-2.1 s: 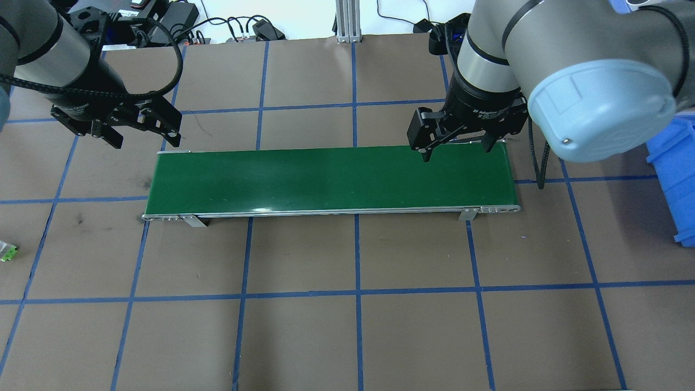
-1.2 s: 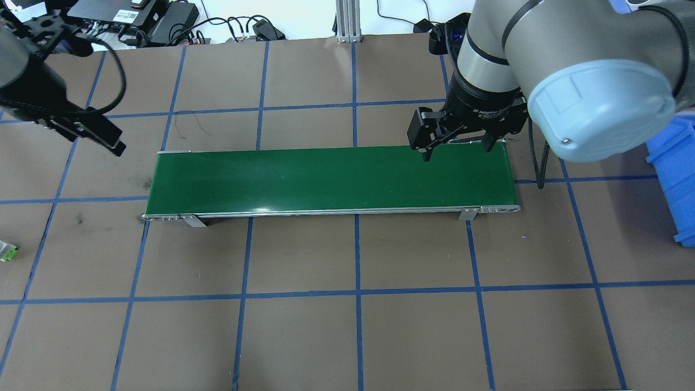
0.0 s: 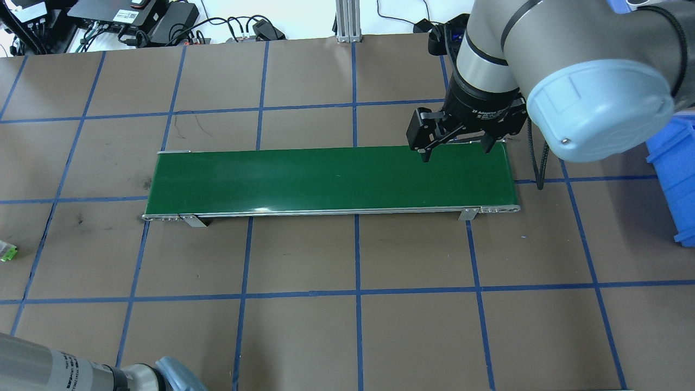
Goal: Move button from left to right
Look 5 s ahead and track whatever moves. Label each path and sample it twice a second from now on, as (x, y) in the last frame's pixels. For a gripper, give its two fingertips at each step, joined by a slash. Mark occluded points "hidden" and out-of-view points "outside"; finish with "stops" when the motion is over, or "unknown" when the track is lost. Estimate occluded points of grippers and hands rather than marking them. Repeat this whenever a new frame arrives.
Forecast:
green push button with white body: (5, 251) (5, 251) (5, 251) (5, 251) (5, 251) (3, 240) (11, 207) (43, 179) (86, 170) (136, 168) (161, 168)
left gripper: outside outside outside (0, 246)/(6, 255) (0, 248)/(7, 253) (0, 237)/(5, 240) (7, 204)/(16, 206) (34, 179)/(55, 179) (77, 170)/(98, 170) (127, 168)/(147, 166) (152, 169)/(171, 166)

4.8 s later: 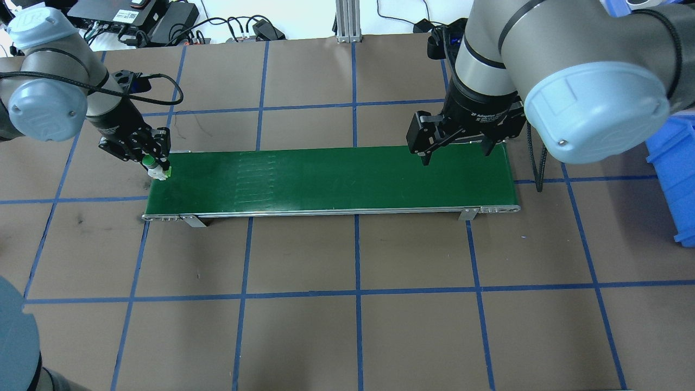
green push button with white body: (157, 168) (166, 168) (185, 168) (205, 168) (224, 167) (244, 167) (265, 166) (288, 165) (310, 165) (325, 165) (355, 164)
left gripper: (149, 168)/(167, 166) (157, 169)/(176, 166) (149, 165)/(191, 160) (144, 155)/(197, 150) (133, 149)/(190, 146) (129, 147)/(186, 144) (127, 146)/(185, 143) (124, 146)/(183, 142) (124, 146)/(182, 143) (124, 140)/(181, 137) (120, 136)/(179, 133)
right gripper: (425, 165)/(486, 155) (425, 165)/(486, 155) (424, 165)/(486, 155) (424, 165)/(485, 155) (424, 165)/(486, 155) (442, 149)/(501, 140) (450, 141)/(501, 134) (431, 145)/(475, 147) (413, 143)/(455, 153) (396, 141)/(440, 153) (372, 130)/(418, 142)

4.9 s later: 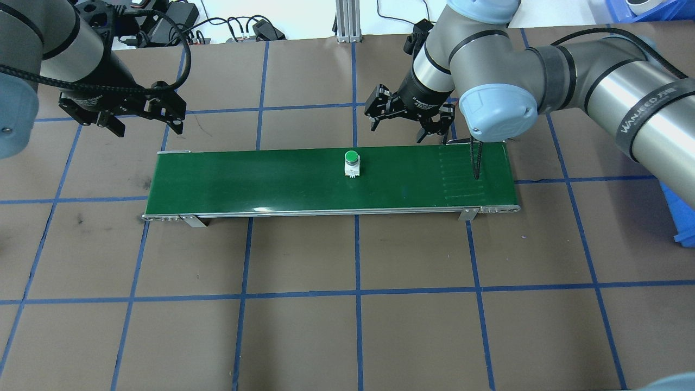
green push button with white body: (352, 164) (377, 163) (400, 163) (424, 162) (432, 156) (522, 114) (649, 106) hidden hidden hidden hidden
left gripper: (121, 136)/(179, 134) (118, 135)/(178, 131) (118, 136)/(179, 132) (122, 134)/(181, 132) (126, 137)/(185, 135) (128, 141)/(186, 138) (130, 140)/(188, 138) (130, 142)/(189, 139) (130, 142)/(189, 139) (129, 142)/(188, 139) (128, 148)/(187, 145)
right gripper: (372, 130)/(419, 142) (367, 128)/(414, 138) (383, 151)/(428, 151) (398, 166)/(439, 161) (422, 161)/(441, 156) (511, 120)/(531, 112) (636, 113)/(657, 104) outside outside outside outside

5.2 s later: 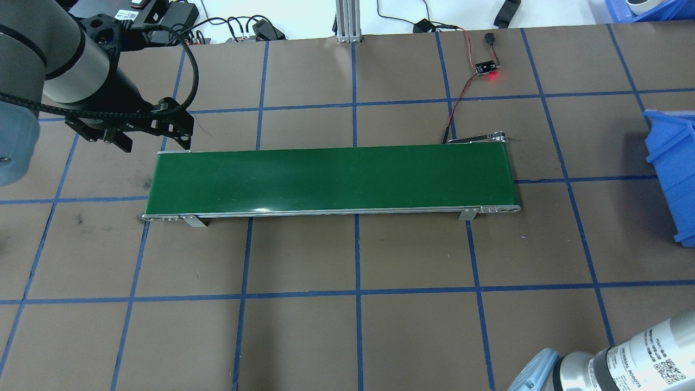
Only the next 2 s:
left gripper: (128, 151)/(188, 149) (137, 171)/(195, 169) (137, 180)/(195, 177) (133, 184)/(193, 182) (136, 188)/(194, 186)

